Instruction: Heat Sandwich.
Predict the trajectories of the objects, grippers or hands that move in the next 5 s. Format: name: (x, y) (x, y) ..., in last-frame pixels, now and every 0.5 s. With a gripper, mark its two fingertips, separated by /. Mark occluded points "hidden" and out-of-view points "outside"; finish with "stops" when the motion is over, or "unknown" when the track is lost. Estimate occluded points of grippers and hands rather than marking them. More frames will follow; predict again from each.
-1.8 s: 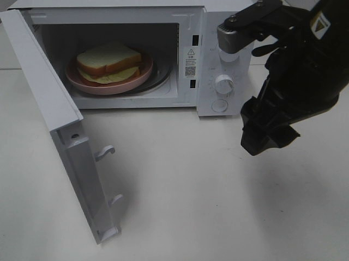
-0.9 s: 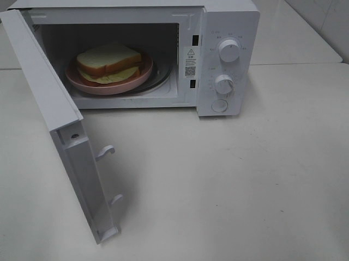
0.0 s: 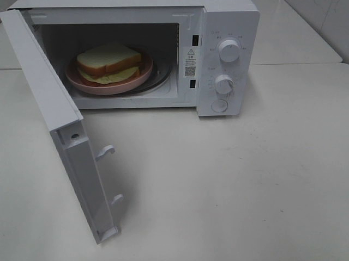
white microwave door: (59, 121) (59, 121) (59, 121) (59, 121) (59, 121) (59, 121) (59, 121) (59, 121) (59, 121) (59, 121) (73, 113)

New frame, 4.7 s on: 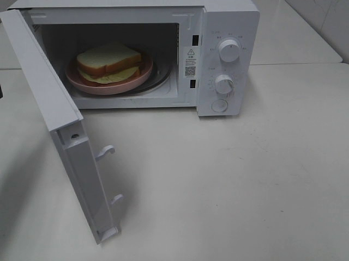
white microwave door: (59, 121) (82, 108) (107, 80) (112, 71) (111, 67) stops
left gripper: outside (44, 73)/(46, 77) (70, 67)/(72, 71) (115, 54)/(117, 57) (135, 44)/(137, 47) (154, 40)/(157, 42) (160, 51)/(162, 54) (155, 74)/(158, 77) (151, 96)/(153, 100) (131, 142)/(131, 147) (89, 176)/(86, 179)

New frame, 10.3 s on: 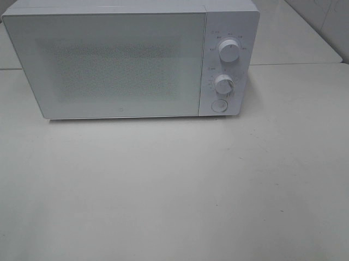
right gripper: outside outside outside outside (306, 70)/(311, 67) (260, 90)/(264, 89) (225, 90)/(231, 89) (217, 86)/(234, 85) (209, 82)/(237, 82) (206, 82)/(239, 82) (204, 84)/(239, 84)

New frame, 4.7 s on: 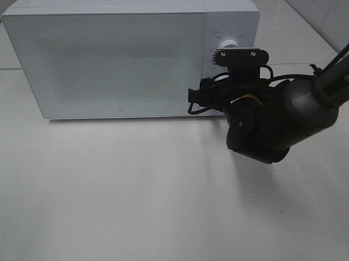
right gripper: (206, 83)/(240, 83) (203, 85)/(238, 84) (203, 83)/(238, 82) (212, 83)/(234, 83) (220, 85)/(229, 85) (220, 83)/(229, 86) (219, 82)/(229, 86) (221, 81)/(227, 88) (223, 80)/(225, 89) (226, 79)/(223, 89) (227, 80)/(221, 89)

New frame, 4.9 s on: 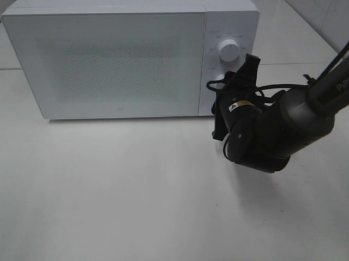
right gripper: (227, 80)/(221, 89) (227, 79)/(221, 89) (226, 77)/(220, 92) (220, 66)/(213, 104) (217, 65)/(220, 115) (208, 79)/(218, 101) (229, 99)/(238, 109) (258, 119)/(264, 124) (281, 135)/(285, 136) outside outside

